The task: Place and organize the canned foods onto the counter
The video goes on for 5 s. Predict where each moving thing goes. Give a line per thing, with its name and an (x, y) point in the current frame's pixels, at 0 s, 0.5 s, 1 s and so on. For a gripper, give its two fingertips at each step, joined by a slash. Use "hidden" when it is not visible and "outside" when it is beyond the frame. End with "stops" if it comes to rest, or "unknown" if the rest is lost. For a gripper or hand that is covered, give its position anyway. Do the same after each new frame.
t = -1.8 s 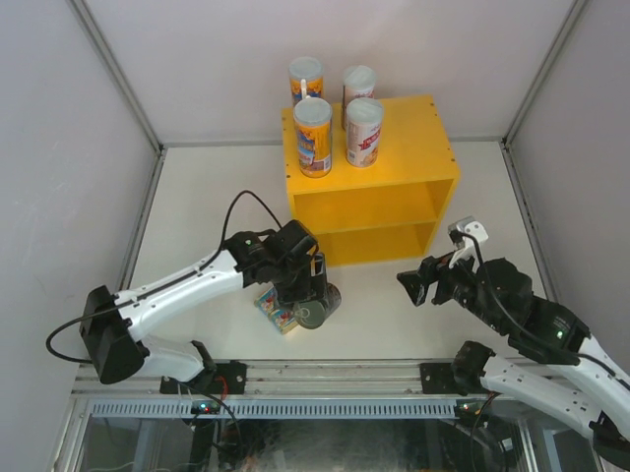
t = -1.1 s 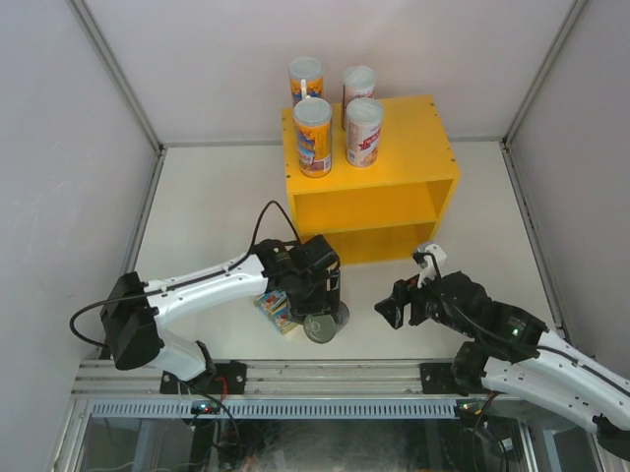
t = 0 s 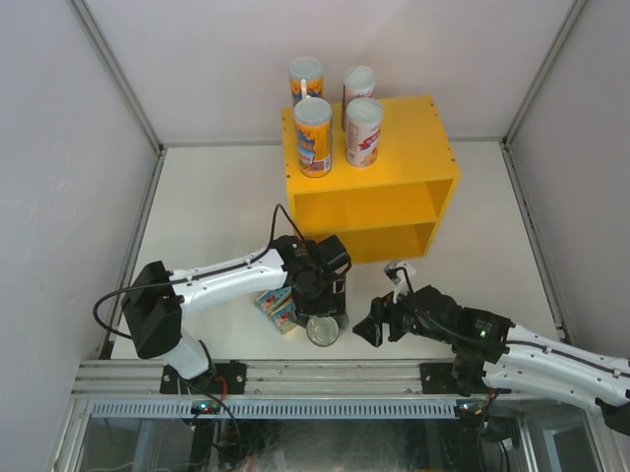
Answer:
dark tomato can: (326, 325) (327, 327) (329, 328) (330, 329) (331, 329) (332, 330) (333, 330) (334, 330) (336, 330) (338, 330) (341, 331)
robot's left gripper: (312, 329)/(341, 326) (313, 332)/(342, 330) (317, 332)/(346, 331) (318, 335)/(347, 334) (321, 334)/(350, 333) (321, 336)/(350, 334) (322, 335)/(351, 335) (323, 335)/(352, 334) (326, 334)/(356, 333) (328, 332)/(359, 331) (329, 331)/(362, 329)
robot's right gripper: (354, 330)/(372, 317) (349, 337)/(365, 324) (342, 339)/(359, 325) (336, 335)/(353, 322) (336, 336)/(353, 324) (337, 338)/(354, 326) (337, 339)/(354, 327) (338, 339)/(355, 328) (341, 337)/(359, 326) stops

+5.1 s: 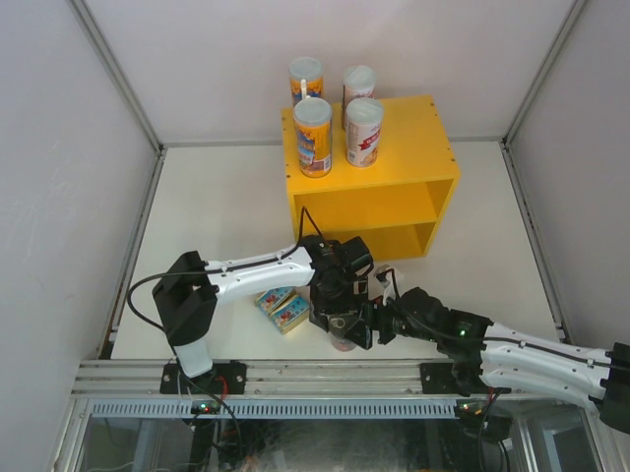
dark tomato can: (343, 331) (345, 330) (348, 329) (348, 329) (348, 329) (348, 329) (347, 329) (346, 329) (344, 327) (344, 324) (345, 311)
robot's left gripper: (330, 331)/(363, 329) (333, 327)/(369, 323) (333, 322)/(369, 318) (322, 314)/(357, 310) (289, 306)/(324, 298) (256, 307)/(289, 295) (246, 310)/(278, 296) (242, 311)/(273, 297) (237, 312)/(267, 297) (233, 314)/(263, 299) (231, 313)/(260, 298)
robot's right gripper: (344, 334)/(361, 324) (349, 333)/(368, 324) (356, 333)/(377, 322) (355, 332)/(377, 318) (349, 334)/(375, 316) (339, 333)/(367, 314) (336, 334)/(364, 315) (334, 335)/(361, 316) (334, 333)/(358, 316) (335, 332)/(359, 315) (333, 317)/(359, 299)

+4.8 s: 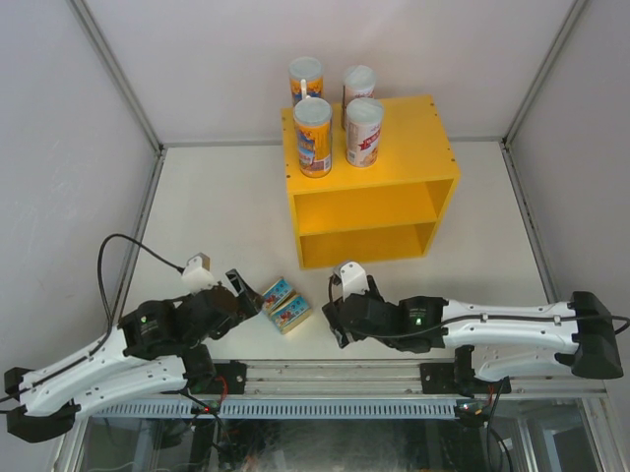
dark tomato can: (344, 323) (348, 296) (377, 242) (413, 203) (419, 174) (416, 147) (410, 120) (414, 108) (411, 103) (407, 99) (407, 97)
robot's right gripper: (333, 327)/(358, 309) (333, 300)/(361, 281) (361, 243)/(396, 225) (402, 195)/(441, 183) (407, 165)/(446, 156) (408, 130)/(446, 124) (398, 104)/(432, 99) (404, 90)/(436, 87) (396, 84)/(428, 81) (392, 81)/(424, 78) (391, 81)/(423, 77)

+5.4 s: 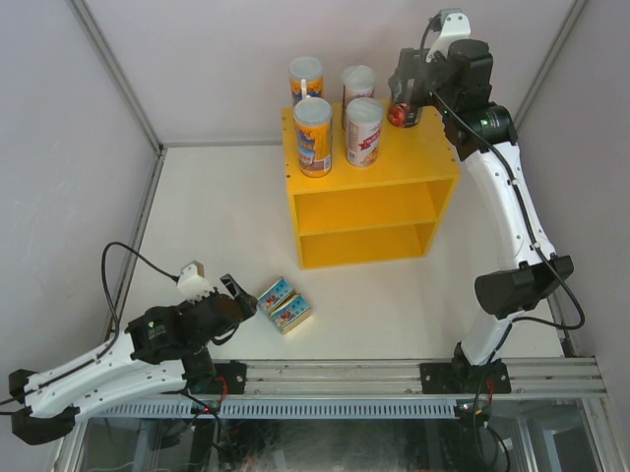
robot's left gripper: (225, 316)/(253, 299) (225, 315)/(253, 298) (226, 315)/(254, 298) (232, 317)/(260, 300) (240, 324)/(268, 309) (245, 328)/(272, 313) (246, 331)/(272, 316) (257, 329)/(280, 314) (262, 333)/(285, 319) (262, 332)/(284, 320) (269, 331)/(288, 319)
robot's right gripper: (391, 81)/(424, 78) (386, 86)/(427, 81) (393, 79)/(435, 74) (413, 77)/(460, 72) (414, 150)/(462, 141) (363, 254)/(403, 238) (338, 293)/(373, 276) (325, 295)/(356, 281) (304, 314)/(332, 302) (293, 314)/(320, 305) (287, 312)/(313, 305)

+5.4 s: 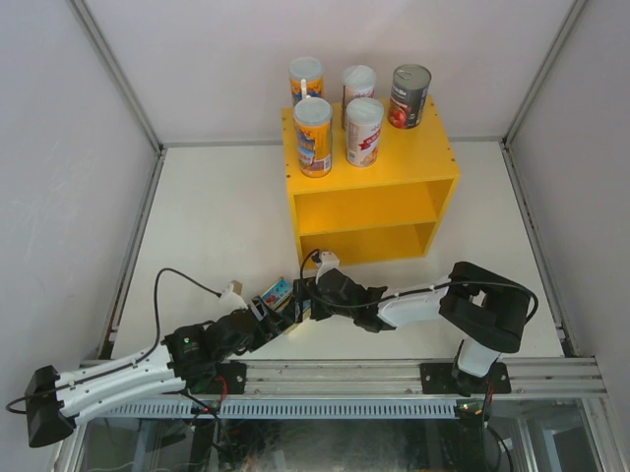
robot's left gripper: (273, 333)/(290, 322) (273, 335)/(290, 325) (271, 339)/(289, 330) (270, 337)/(287, 327) (260, 338)/(279, 330) (249, 331)/(270, 322) (244, 326)/(265, 317) (240, 325)/(261, 315) stops
robot's right gripper: (284, 312)/(309, 306) (282, 316)/(304, 309) (291, 327)/(311, 320) (303, 339)/(326, 329) (289, 317)/(317, 311) (291, 309)/(325, 316) (299, 303)/(329, 321) (293, 297)/(319, 319) (293, 299)/(319, 320) (291, 302)/(315, 322) (290, 304)/(313, 323)

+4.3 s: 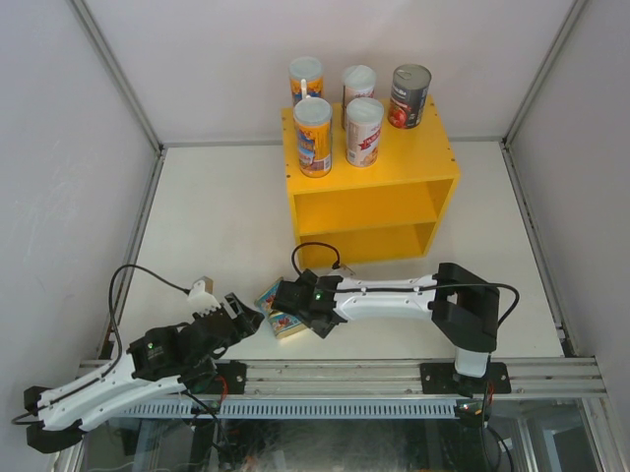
blue and gold rectangular tin: (290, 322) (289, 322) (289, 322) (291, 324) (298, 330) (300, 336) (314, 329) (359, 281) (392, 229) (405, 185) (412, 161)
robot's right gripper: (291, 301)/(316, 322) (290, 302)/(314, 322) (290, 304)/(311, 323) (290, 308)/(303, 319) (298, 315)/(313, 325) (292, 326)/(309, 327) (301, 324)/(314, 318) (351, 287)/(361, 280) (424, 199)/(435, 201) (425, 158)/(433, 168) (421, 148)/(428, 158)

